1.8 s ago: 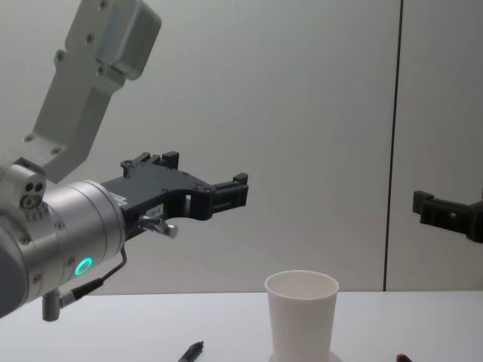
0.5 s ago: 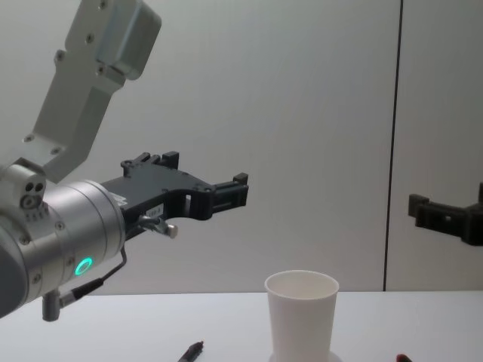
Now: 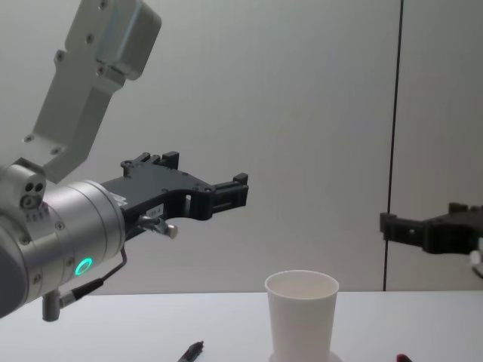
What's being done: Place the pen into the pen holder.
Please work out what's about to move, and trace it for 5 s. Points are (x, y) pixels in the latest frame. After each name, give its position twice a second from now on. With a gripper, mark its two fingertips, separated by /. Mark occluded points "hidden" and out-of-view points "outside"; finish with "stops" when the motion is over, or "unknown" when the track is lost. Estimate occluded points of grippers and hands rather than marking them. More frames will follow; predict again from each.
black marker with red ends: (406, 360) (406, 360) (406, 360) (406, 360) (406, 360) (406, 360) (406, 360) (410, 360) (415, 358) (406, 320) (381, 261)
right gripper: (386, 221)/(455, 209) (372, 257)/(433, 248) (364, 292)/(418, 285) (379, 325)/(430, 315) (387, 352)/(436, 341) (391, 360)/(434, 356) (400, 360)/(427, 360) (402, 359)/(420, 358) (398, 348)/(410, 344) (380, 297)/(392, 292) (354, 235)/(369, 229)

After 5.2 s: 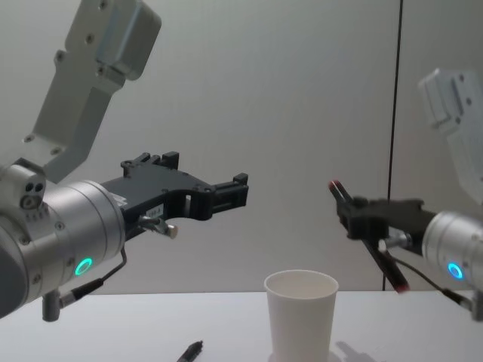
black marker with red ends: (368, 237) (332, 192) (316, 204) (299, 217) (287, 233) (290, 261) (292, 284) (291, 302) (291, 308) stops
right gripper: (343, 210)/(358, 203) (309, 163)/(325, 158) (293, 177)/(308, 171) (276, 190)/(291, 185) (262, 203)/(278, 197) (254, 212)/(280, 204) (250, 215)/(286, 204) (250, 209)/(298, 194) (273, 180)/(327, 169) (315, 158)/(375, 152) (358, 173)/(422, 170)

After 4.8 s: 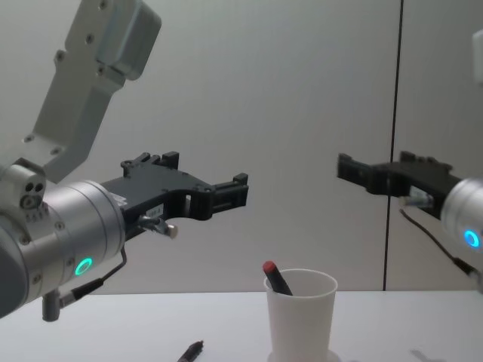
left gripper: (172, 157)/(241, 179) (172, 157)/(241, 179) (172, 158)/(241, 180) (171, 174)/(240, 194) (169, 216)/(237, 230) (164, 276)/(229, 284) (150, 323)/(213, 330) (140, 345)/(200, 354) (138, 356)/(193, 360) (139, 360)/(191, 360) (144, 360)/(180, 360)
right gripper: (343, 161)/(406, 157) (381, 192)/(447, 189) (409, 214)/(476, 211) (417, 220)/(481, 217) (420, 222)/(481, 219) stops

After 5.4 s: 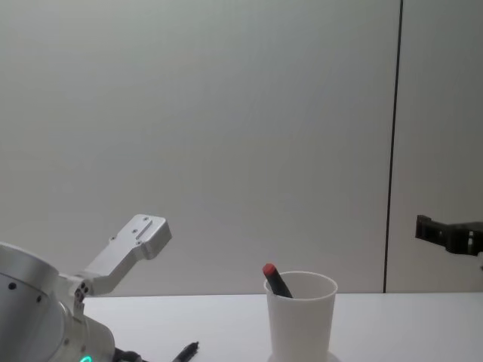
black and clear click pen: (180, 360) (161, 346) (152, 300) (170, 243) (201, 190) (232, 137) (290, 103) (338, 85) (370, 74) (376, 72) (379, 71)
left gripper: (149, 360)/(168, 360) (149, 347)/(158, 349) (146, 304)/(154, 308) (160, 251)/(169, 257) (186, 200)/(196, 207) (211, 149)/(223, 158) (265, 118)/(278, 127) (308, 102)/(322, 114) (337, 94)/(349, 107) (342, 92)/(355, 106) (344, 92)/(357, 105)
right gripper: (421, 223)/(481, 220) (421, 223)/(481, 220) (421, 223)/(481, 220) (421, 223)/(481, 220) (421, 223)/(481, 220) (421, 223)/(481, 220) (421, 223)/(481, 220) (421, 223)/(481, 220) (418, 219)/(481, 216) (404, 194)/(469, 189) (400, 163)/(461, 159)

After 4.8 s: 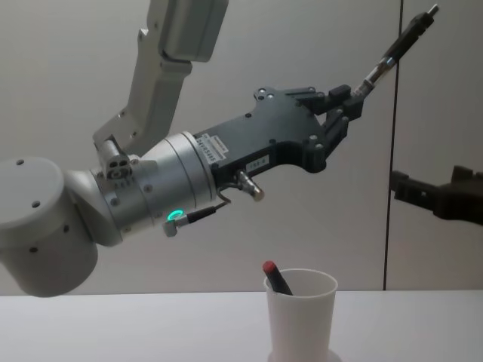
black and clear click pen: (379, 72) (380, 71) (380, 71) (380, 71) (380, 71) (380, 71) (380, 71) (380, 71) (380, 70) (381, 70) (392, 72)
left gripper: (344, 92)/(357, 106) (345, 92)/(358, 105) (346, 91)/(358, 105) (346, 91)/(358, 105) (346, 91)/(358, 105) (346, 91)/(358, 105) (346, 91)/(358, 105) (346, 91)/(358, 105) (344, 89)/(361, 106) (335, 81)/(376, 114) (330, 78)/(382, 118)
right gripper: (396, 179)/(460, 173) (405, 144)/(462, 142) (413, 108)/(464, 111) (419, 59)/(457, 76) (413, 27)/(444, 62) (390, 22)/(426, 58) (380, 26)/(408, 53) (387, 31)/(400, 46) (388, 30)/(399, 42) (391, 25)/(402, 37) (400, 28)/(412, 40)

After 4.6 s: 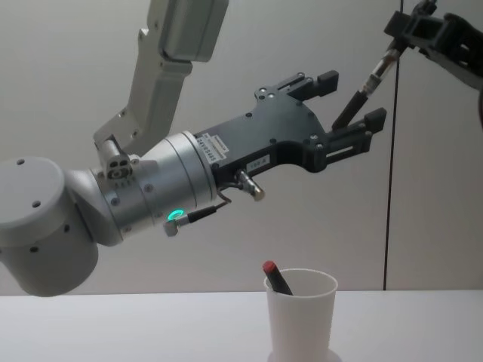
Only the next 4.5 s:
black and clear click pen: (382, 69) (395, 73) (409, 77) (413, 91) (405, 120) (387, 149) (368, 178) (348, 208) (331, 247) (314, 289)
right gripper: (392, 23)/(403, 36) (404, 30)/(415, 42) (415, 36)/(426, 47) (418, 53)/(429, 62) (407, 86)/(419, 91) (387, 117)/(401, 120) (366, 148)/(380, 150) (345, 179)/(360, 180) (330, 188)/(360, 187) (318, 193)/(366, 189)

